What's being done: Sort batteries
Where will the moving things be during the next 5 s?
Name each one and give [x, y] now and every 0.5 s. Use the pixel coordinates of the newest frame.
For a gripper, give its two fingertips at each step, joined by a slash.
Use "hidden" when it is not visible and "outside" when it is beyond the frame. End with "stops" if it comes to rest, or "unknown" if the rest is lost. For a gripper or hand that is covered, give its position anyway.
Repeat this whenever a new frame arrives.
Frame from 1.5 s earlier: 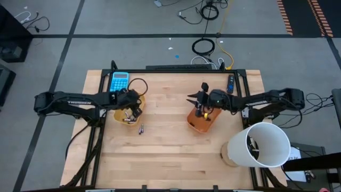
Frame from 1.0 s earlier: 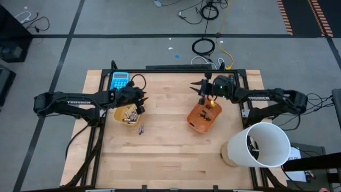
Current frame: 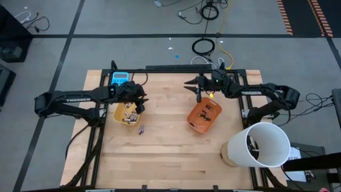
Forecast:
robot's left gripper: [147, 94]/[149, 99] [151, 111]/[151, 116] [148, 123]/[146, 128] [144, 130]/[141, 134] [140, 129]/[137, 133] [142, 127]/[139, 131] [142, 126]/[140, 130] [144, 125]/[142, 130] [152, 126]/[151, 131] [155, 122]/[154, 127] [150, 119]/[148, 124]
robot's right gripper: [184, 85]/[184, 82] [182, 90]/[183, 87] [182, 93]/[182, 90] [182, 93]/[182, 90] [182, 93]/[182, 90] [182, 93]/[182, 90] [182, 93]/[182, 90] [181, 99]/[181, 96] stops

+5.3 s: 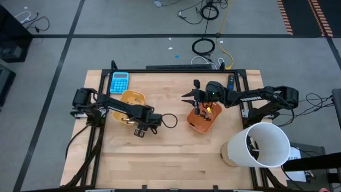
robot's left gripper: [148, 121]/[146, 125] [147, 122]/[147, 123] [151, 112]/[151, 113] [139, 101]/[139, 102] [133, 103]/[135, 105] [138, 100]/[139, 102] [146, 110]/[147, 116] [143, 125]/[142, 133] [139, 124]/[137, 130] [138, 126]/[136, 130] [139, 128]/[138, 128]

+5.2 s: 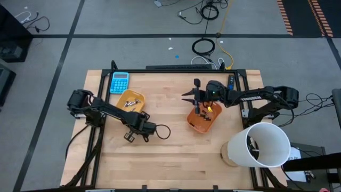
robot's left gripper: [140, 127]/[139, 128] [149, 129]/[148, 129] [148, 125]/[147, 126] [144, 120]/[144, 121] [137, 112]/[136, 113] [128, 108]/[128, 110] [131, 101]/[132, 106] [136, 93]/[138, 98] [132, 95]/[134, 100] [133, 94]/[135, 98] [136, 100]/[137, 105]
robot's right gripper: [181, 98]/[181, 95] [181, 97]/[181, 94] [181, 98]/[181, 95] [182, 98]/[182, 95] [182, 98]/[182, 95] [184, 92]/[184, 89] [185, 91]/[186, 88] [191, 81]/[191, 78] [201, 76]/[202, 73] [211, 75]/[211, 73] [219, 75]/[220, 73]

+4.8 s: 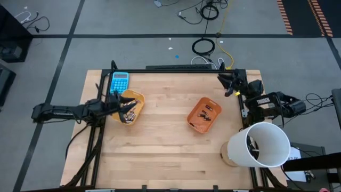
robot's left gripper: [135, 99]/[137, 103] [136, 104]/[138, 109] [136, 105]/[138, 110] [137, 106]/[138, 111] [136, 106]/[137, 111] [135, 105]/[135, 110] stops
robot's right gripper: [217, 75]/[217, 73] [219, 75]/[219, 73] [215, 80]/[216, 79] [217, 84]/[217, 83] [222, 80]/[222, 79] [218, 91]/[219, 89] stops

